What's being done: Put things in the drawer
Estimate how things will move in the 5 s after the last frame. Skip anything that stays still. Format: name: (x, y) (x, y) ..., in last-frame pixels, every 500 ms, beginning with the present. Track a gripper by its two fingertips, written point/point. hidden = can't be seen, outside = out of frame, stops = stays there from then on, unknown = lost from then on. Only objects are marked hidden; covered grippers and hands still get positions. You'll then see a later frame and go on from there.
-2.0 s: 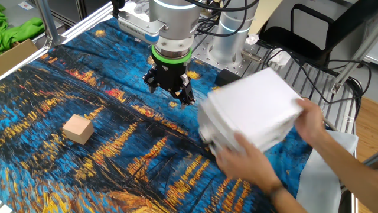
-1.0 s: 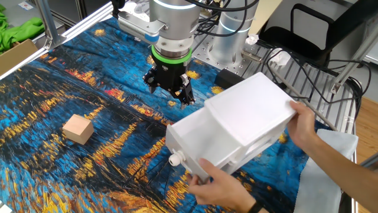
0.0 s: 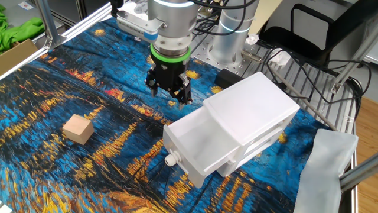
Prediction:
gripper: (180, 106)/(154, 94) (174, 104)/(161, 101) (168, 103)/(168, 103) (161, 104)/(161, 104) (152, 106)/(151, 106) (145, 113)/(135, 109) (133, 119)/(121, 114) (120, 124)/(108, 119) (123, 124)/(107, 117) (120, 126)/(109, 120) (120, 123)/(111, 119)

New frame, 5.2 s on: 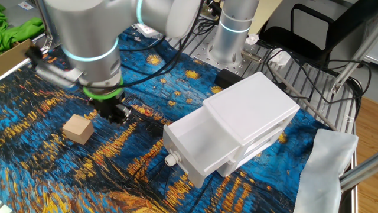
gripper: (119, 125)/(110, 121) (115, 122)/(115, 122) (115, 123)/(115, 123) (115, 123)/(115, 123) (116, 121)/(116, 121) (115, 123)/(115, 123) (112, 123)/(112, 123) (107, 128)/(102, 125) (102, 133)/(90, 125) (100, 136)/(72, 123) (93, 138)/(64, 125)

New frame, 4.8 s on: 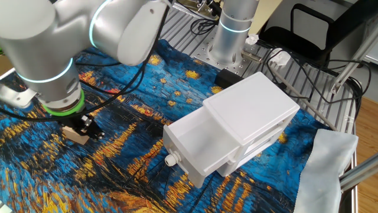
gripper: (95, 138)/(67, 125) (91, 139)/(62, 126) (85, 140)/(62, 130) (85, 140)/(63, 131) (83, 139)/(66, 132) (85, 139)/(64, 130) (84, 140)/(64, 131) (83, 139)/(66, 131) (83, 137)/(65, 129) (81, 136)/(65, 130) (76, 134)/(72, 133)

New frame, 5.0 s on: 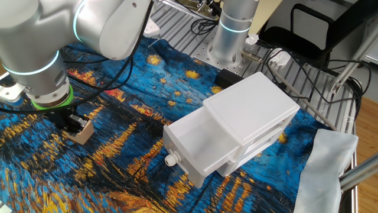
gripper: (76, 134)/(72, 133) (74, 133)/(74, 133) (74, 133)/(74, 133) (74, 134)/(74, 134) (75, 133)/(75, 133) (73, 133)/(72, 133) (76, 130)/(67, 127) (80, 129)/(61, 122) (86, 131)/(58, 120) (86, 131)/(64, 123) (86, 132)/(64, 124)

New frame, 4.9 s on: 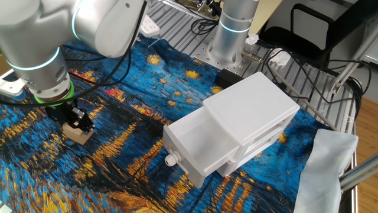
wooden cube: (78, 129) (78, 129) (78, 129) (78, 128) (86, 124) (94, 120) (109, 115) (126, 109) (136, 105) (141, 103) (147, 101)
gripper: (86, 132)/(64, 124) (87, 132)/(64, 124) (84, 131)/(67, 126) (84, 130)/(67, 125) (92, 126)/(74, 120) (100, 122)/(83, 115) (115, 116)/(98, 107) (133, 110)/(117, 99) (148, 104)/(131, 93) (152, 101)/(136, 90) (152, 101)/(136, 90)

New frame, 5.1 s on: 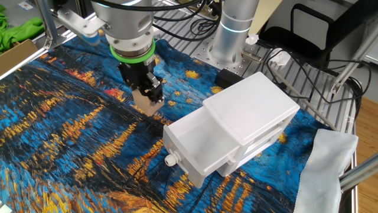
wooden cube: (148, 101) (148, 100) (147, 100) (146, 100) (146, 101) (150, 98) (172, 91) (190, 98) (204, 106) (205, 120) (204, 129)
gripper: (152, 101)/(136, 90) (152, 101)/(135, 91) (153, 100)/(134, 93) (154, 99)/(134, 92) (153, 100)/(133, 92) (157, 97)/(137, 88) (178, 91)/(157, 81) (200, 96)/(180, 84) (214, 111)/(195, 96) (213, 124)/(195, 110) (210, 132)/(193, 118)

